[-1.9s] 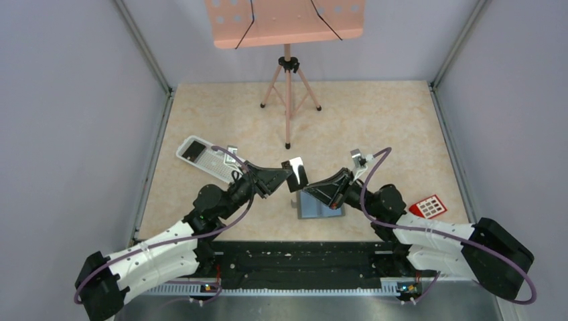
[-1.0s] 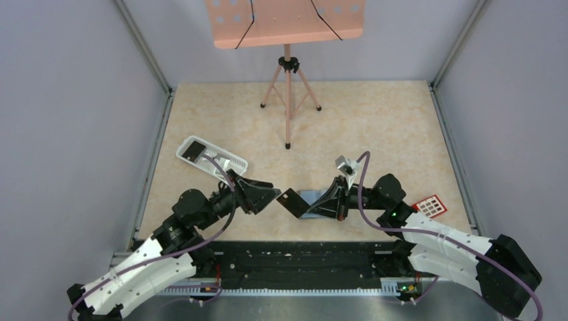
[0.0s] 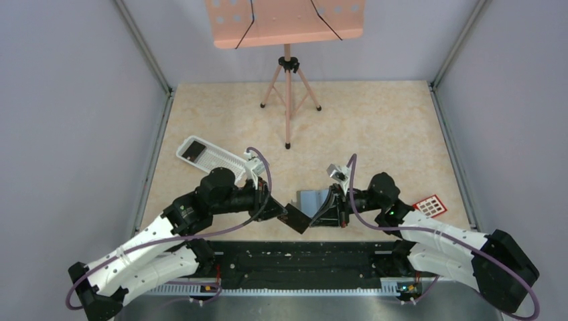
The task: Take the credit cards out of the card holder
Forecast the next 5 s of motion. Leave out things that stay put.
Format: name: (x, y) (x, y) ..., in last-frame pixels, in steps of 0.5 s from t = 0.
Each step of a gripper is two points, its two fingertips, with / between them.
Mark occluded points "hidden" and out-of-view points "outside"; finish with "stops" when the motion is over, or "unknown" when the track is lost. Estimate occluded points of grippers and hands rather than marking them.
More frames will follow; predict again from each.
first black credit card: (295, 218) (283, 201) (233, 159) (193, 149) (184, 152) (186, 154) (190, 150) stops
robot's left gripper: (286, 210)/(287, 211) (281, 198)/(281, 198) (228, 157)/(228, 157) (184, 145)/(184, 145) (175, 150)/(175, 150) (183, 153)/(183, 153) (183, 149)/(183, 149) (182, 151)/(183, 150) (181, 155)/(183, 151) (181, 155)/(182, 153) (183, 153)/(185, 149)
robot's right gripper: (309, 223)/(309, 223) (311, 222)/(310, 209) (314, 216)/(318, 197) (316, 213)/(321, 194) (315, 209)/(322, 190) (315, 209)/(323, 190) (315, 207)/(323, 189) (315, 207)/(323, 189) (315, 206)/(324, 188) (314, 206)/(324, 188) (315, 200)/(328, 187)

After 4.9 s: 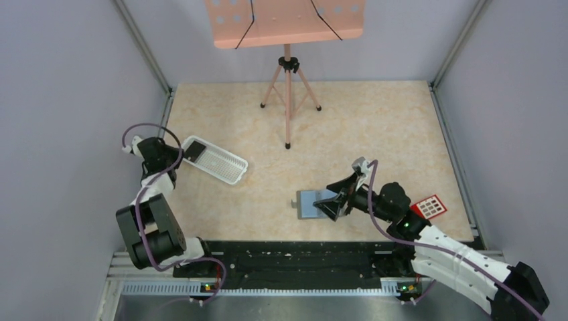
robot's left gripper: (181, 153)/(182, 150) (231, 162)/(237, 156) (246, 193)/(262, 185) (235, 183)/(254, 177) (231, 181)/(250, 178) (231, 181)/(250, 178) (231, 181)/(250, 178) (232, 182)/(250, 179) (232, 182)/(250, 180) (233, 183)/(251, 180) (252, 198)/(264, 193)
robot's right gripper: (315, 202)/(326, 187) (314, 196)/(330, 193) (307, 206)/(326, 204) (298, 205)/(316, 203) (307, 204)/(322, 202) (310, 205)/(325, 202) (310, 206)/(325, 203) (314, 205)/(321, 204) (318, 203)/(326, 203) (325, 200)/(338, 200) (312, 207)/(328, 206)

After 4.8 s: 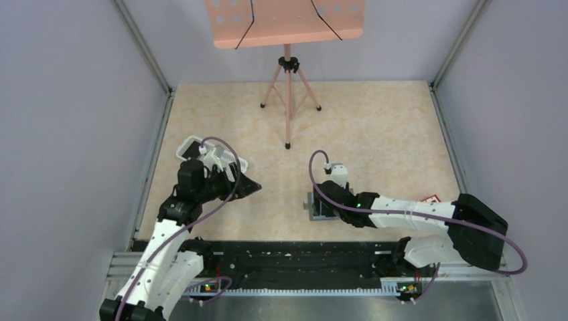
grey card holder with blue sleeves: (332, 206) (328, 206) (321, 209) (318, 214) (320, 215) (322, 215) stops
robot's left gripper: (247, 189)/(260, 186) (260, 201)/(271, 196) (269, 205)/(280, 201) (280, 215)/(289, 213) (296, 214)/(301, 213) (292, 213)/(304, 213) (298, 216)/(298, 216) (303, 213)/(303, 213) (301, 214)/(301, 214) stops
robot's right gripper: (314, 205)/(330, 204) (313, 206)/(326, 204) (313, 207)/(315, 207) (312, 212)/(314, 212) (315, 213)/(317, 213) (318, 212)/(320, 212) (323, 211)/(327, 210) (341, 211)/(351, 211) (317, 202)/(329, 201) (309, 212)/(323, 210) (312, 215)/(319, 214)

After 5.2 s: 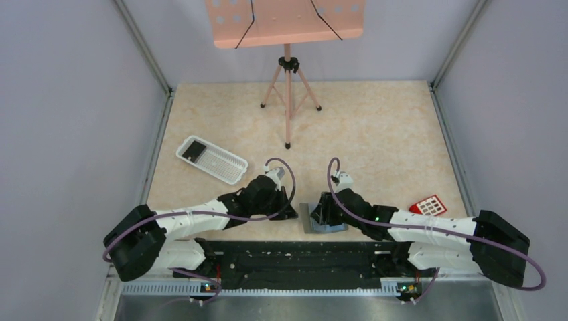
robot's left gripper: (297, 215)/(297, 215) (296, 215)/(296, 215) (296, 215)/(296, 215) (296, 214)/(296, 214) (295, 215)/(295, 215) (289, 215)/(293, 214) (285, 210)/(289, 209) (284, 207)/(288, 207) (293, 200)/(297, 200) (311, 204)/(315, 204) (315, 208)/(318, 208)
robot's right gripper: (312, 214)/(321, 213) (312, 214)/(323, 213) (321, 212)/(332, 211) (327, 216)/(339, 214) (316, 216)/(327, 214) (303, 217)/(311, 215) (296, 217)/(302, 216) (298, 219)/(306, 217) (307, 210)/(313, 209) (325, 209)/(332, 208) (327, 213)/(333, 212)

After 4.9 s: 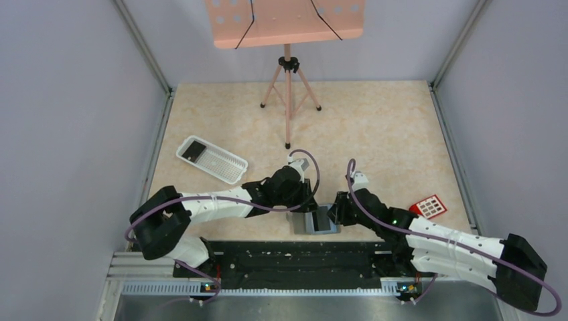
second black credit card: (321, 219) (321, 219) (320, 219) (319, 219) (319, 219) (319, 219) (319, 219) (317, 218) (312, 215) (305, 207) (297, 191)
robot's left gripper: (315, 208)/(319, 208) (308, 214)/(312, 214) (306, 216)/(311, 216) (307, 216)/(312, 216) (308, 216)/(313, 216) (309, 218)/(314, 218) (310, 219)/(315, 218) (314, 218)/(314, 218) (309, 214)/(309, 214) (302, 207)/(302, 207) (290, 192)/(290, 192)
robot's right gripper: (328, 213)/(334, 212) (325, 214)/(332, 214) (324, 216)/(330, 215) (324, 217)/(330, 216) (322, 216)/(329, 215) (321, 217)/(326, 217) (321, 218)/(325, 218) (323, 217)/(327, 217) (325, 216)/(329, 216) (320, 204)/(325, 201) (310, 205)/(314, 196)

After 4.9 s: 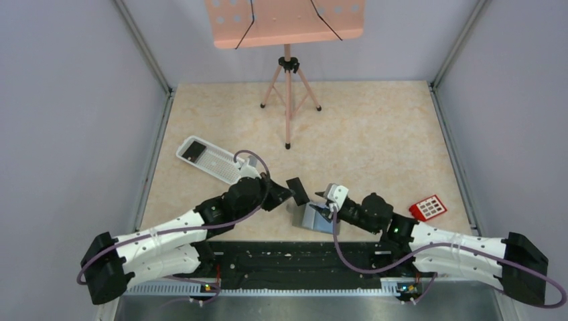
second black credit card: (298, 192) (289, 191) (288, 192) (295, 196) (303, 193) (305, 205) (303, 201) (300, 197) (301, 190) (303, 188) (308, 195)
robot's left gripper: (293, 192)/(293, 192) (284, 192)/(284, 192) (284, 194)/(284, 194) (277, 198)/(288, 191) (274, 194)/(288, 194) (288, 193)/(297, 205) (300, 214)/(300, 214) (302, 192)/(302, 192) (302, 182)/(302, 182) (304, 182)/(304, 182) (302, 190)/(307, 193)
robot's right gripper: (310, 204)/(315, 194) (305, 206)/(307, 198) (298, 201)/(298, 199) (302, 199)/(302, 199) (315, 200)/(315, 200) (311, 213)/(311, 213) (307, 215)/(308, 213) (308, 218)/(315, 202) (303, 205)/(309, 198) (308, 196)/(308, 194) (318, 193)/(318, 193)

